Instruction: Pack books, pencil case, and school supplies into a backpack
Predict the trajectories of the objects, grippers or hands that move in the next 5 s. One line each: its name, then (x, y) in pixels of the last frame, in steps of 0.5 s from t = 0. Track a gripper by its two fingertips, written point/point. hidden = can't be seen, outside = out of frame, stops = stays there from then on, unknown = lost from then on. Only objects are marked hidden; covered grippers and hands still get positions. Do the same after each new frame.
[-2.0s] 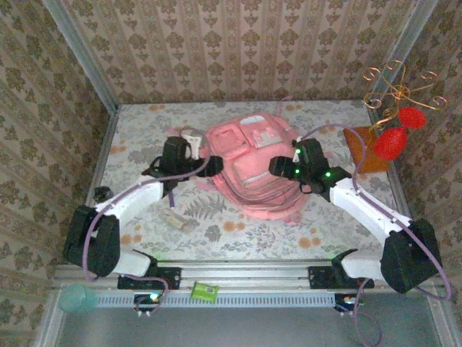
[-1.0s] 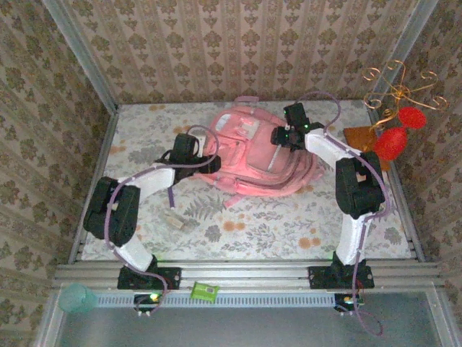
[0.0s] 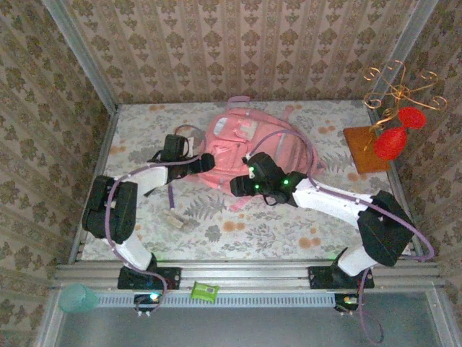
left gripper: (215, 158)/(216, 160) (207, 159)/(208, 161) (207, 159)/(208, 161) (207, 159)/(207, 161) (206, 158)/(207, 160) (206, 158)/(207, 160) (206, 158)/(207, 160) (204, 158)/(205, 160) (200, 158)/(200, 160) stops
right gripper: (230, 189)/(230, 184) (228, 197)/(228, 190) (231, 196)/(231, 190) (233, 195)/(233, 190) (235, 194)/(235, 190) (237, 194)/(237, 190) (238, 193)/(239, 190) (244, 192)/(245, 189) (244, 192)/(245, 188) (228, 193)/(229, 187) (229, 190)/(230, 185)

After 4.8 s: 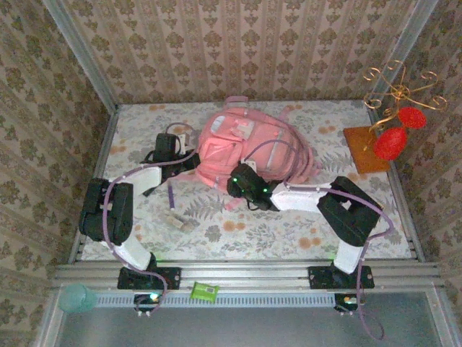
pink backpack: (253, 153) (253, 153) (253, 153) (254, 153) (253, 153) (250, 153) (248, 156) (245, 158) (245, 160) (244, 163) (244, 166)
left gripper: (199, 158)/(200, 160) (200, 158)/(201, 160) (200, 158)/(201, 160) (201, 158)/(201, 160) (200, 153)/(201, 155) (202, 142)/(204, 149) (228, 163)/(231, 175) (246, 180)/(247, 191) (250, 181)/(250, 190) (253, 182)/(253, 192) (256, 183)/(256, 194)
right gripper: (228, 190)/(229, 185) (230, 189)/(231, 186) (231, 189)/(232, 187) (241, 190)/(242, 188) (259, 190)/(260, 187) (265, 189)/(265, 187) (261, 188)/(261, 185) (261, 188)/(261, 185) (263, 189)/(263, 186) stops

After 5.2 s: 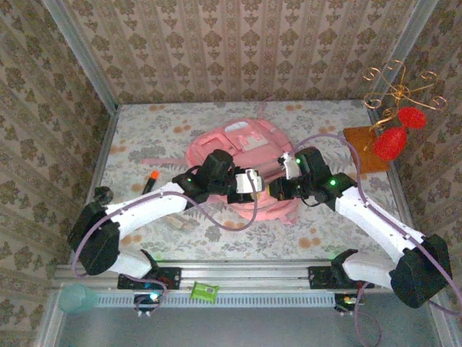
left gripper: (258, 183)/(258, 195) (254, 180)/(254, 191) (248, 178)/(248, 187) (247, 178)/(247, 187) (257, 179)/(257, 191) (257, 179)/(257, 189) (245, 179)/(245, 186) (241, 180)/(241, 185) (251, 181)/(252, 193) (241, 179)/(247, 194) (232, 168)/(233, 173)
right gripper: (267, 191)/(267, 188) (265, 189)/(265, 186) (271, 184)/(271, 181) (280, 180)/(280, 178) (272, 185)/(272, 182) (271, 187)/(271, 184) (274, 175)/(274, 172) (275, 167)/(275, 164) (285, 163)/(285, 159) (273, 166)/(273, 162) (264, 168)/(264, 165)

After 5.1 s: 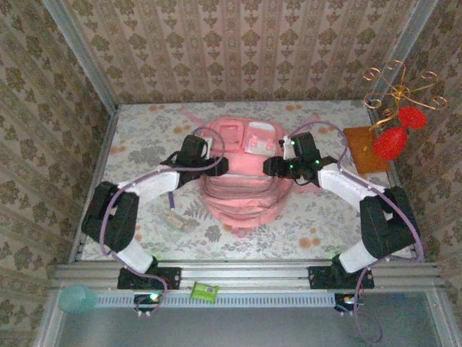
pink backpack: (244, 170) (252, 167) stops
left gripper: (230, 165)/(230, 168) (227, 145)/(227, 147) stops
right gripper: (263, 168)/(263, 166) (260, 182)/(260, 179) (261, 189)/(260, 184) (260, 189)/(258, 184) (261, 189)/(259, 183) (260, 188)/(258, 183) (258, 189)/(257, 185) (260, 192)/(258, 188) (259, 192)/(257, 189) (261, 192)/(260, 189) (264, 192)/(263, 189)

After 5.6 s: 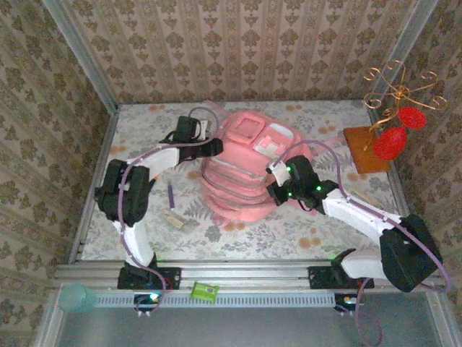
pink backpack: (253, 165) (256, 164) (259, 162) (260, 161) (260, 161) (260, 161) (261, 161) (262, 161) (246, 160) (236, 159) (238, 160)
left gripper: (224, 145)/(224, 147) (236, 171)/(241, 181) (248, 176)/(248, 184) (250, 178)/(251, 182) (246, 171)/(248, 177) (242, 163)/(246, 172) (238, 158)/(242, 167) (234, 159)/(235, 162) (219, 164)/(219, 166) (215, 171)/(216, 173) (220, 174)/(221, 177)
right gripper: (268, 192)/(266, 189) (272, 189)/(271, 186) (275, 187)/(274, 184) (276, 194)/(275, 192) (275, 195)/(274, 191) (274, 195)/(273, 191) (274, 195)/(273, 190) (276, 194)/(275, 191) (268, 187)/(268, 184) (257, 190)/(256, 187) (245, 196)/(244, 193)

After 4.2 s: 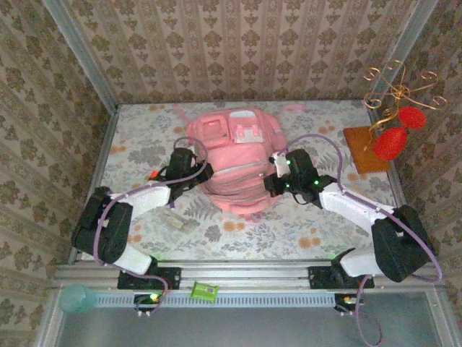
pink backpack: (237, 159) (236, 160) (240, 160) (245, 159) (248, 158) (254, 159) (257, 161) stops
left gripper: (213, 168)/(214, 170) (216, 173)/(217, 176) (223, 175)/(224, 177) (227, 170)/(228, 172) (236, 167)/(237, 170) (242, 170)/(243, 172) (244, 172)/(244, 174) (245, 171)/(246, 174) (238, 164)/(239, 167) (255, 177)/(259, 185) (269, 179)/(272, 186)
right gripper: (264, 185)/(263, 182) (252, 193)/(251, 190) (241, 197)/(240, 194) (252, 197)/(251, 194) (263, 197)/(262, 194) (257, 201)/(256, 198) (247, 200)/(247, 197) (241, 196)/(240, 193) (268, 184)/(268, 180) (277, 183)/(278, 180) (284, 186)/(284, 183)

